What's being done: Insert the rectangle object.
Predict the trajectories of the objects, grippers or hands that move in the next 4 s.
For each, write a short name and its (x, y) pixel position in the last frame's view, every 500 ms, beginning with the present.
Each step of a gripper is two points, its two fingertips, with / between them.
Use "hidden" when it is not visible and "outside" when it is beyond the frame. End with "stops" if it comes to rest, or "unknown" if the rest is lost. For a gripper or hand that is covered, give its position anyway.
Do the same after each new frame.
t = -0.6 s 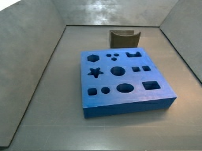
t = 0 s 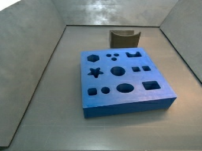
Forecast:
light blue rectangular block: hidden hidden hidden (141, 33) (148, 52) (154, 62) (157, 67) (159, 69) (151, 77)
blue board with shaped holes: (123, 82) (123, 82) (123, 82) (123, 82) (123, 82) (123, 82) (123, 82) (123, 82) (119, 81)
gripper: outside outside (143, 5)/(124, 7) (151, 34)/(133, 36) (158, 48)/(141, 51) (163, 61)/(147, 64) (165, 66)/(150, 69) (168, 68)/(153, 70) (156, 76)/(142, 78)

